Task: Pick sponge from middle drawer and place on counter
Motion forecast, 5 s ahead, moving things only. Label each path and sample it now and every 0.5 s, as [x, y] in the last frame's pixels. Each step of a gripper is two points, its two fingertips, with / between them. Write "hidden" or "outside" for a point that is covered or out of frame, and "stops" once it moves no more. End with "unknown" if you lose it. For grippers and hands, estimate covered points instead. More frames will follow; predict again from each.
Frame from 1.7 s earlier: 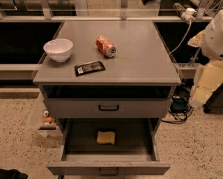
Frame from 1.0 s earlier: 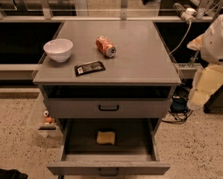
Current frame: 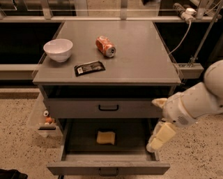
robot gripper with yellow fingers: [149, 150]/[153, 102] [146, 154]/[151, 108] [134, 157]/[142, 116] [118, 160]/[129, 125] [111, 161]/[125, 130] [107, 159]/[124, 130] [100, 152]/[122, 123] [101, 145]/[124, 118] [98, 147]/[120, 119] [93, 146]/[114, 120] [91, 148]/[110, 122]

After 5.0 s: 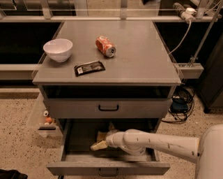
yellow sponge: [106, 138] [106, 138] [105, 138] [104, 138] [104, 138] [103, 137] [111, 139] [122, 139] [129, 136] [130, 133] [126, 133]
robot gripper with yellow fingers: [91, 148]/[110, 122] [94, 150]/[113, 125] [97, 149]/[112, 128] [99, 146]/[111, 130] [99, 144]/[109, 131] [98, 143]/[108, 131] [106, 145]/[116, 133] [117, 146]/[127, 134] [124, 144]/[134, 131] [124, 140]/[134, 127] [120, 140]/[130, 127]

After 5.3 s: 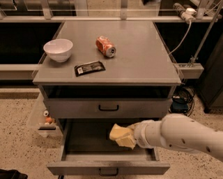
yellow sponge: [122, 134] [122, 128] [127, 120] [136, 112] [153, 92] [160, 81] [161, 79] [156, 67] [152, 50] [148, 48] [144, 53]
robot gripper with yellow fingers: [116, 141]/[127, 128] [116, 136]/[127, 120] [121, 129]/[133, 112] [129, 121]/[142, 104] [145, 102]/[160, 84] [152, 92]/[167, 74] [153, 89]/[168, 71] [149, 76]/[162, 59] [147, 58]/[158, 42] [143, 55]/[154, 40] [139, 60]/[150, 46]

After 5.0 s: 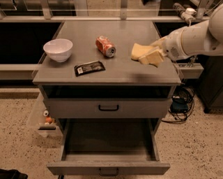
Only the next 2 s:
yellow sponge: [144, 53] [139, 62] [136, 67] [136, 67] [138, 65]
robot gripper with yellow fingers: [139, 60]/[150, 46] [135, 69]/[145, 56] [132, 74]/[142, 62] [132, 74]/[142, 61] [133, 72]/[144, 59]

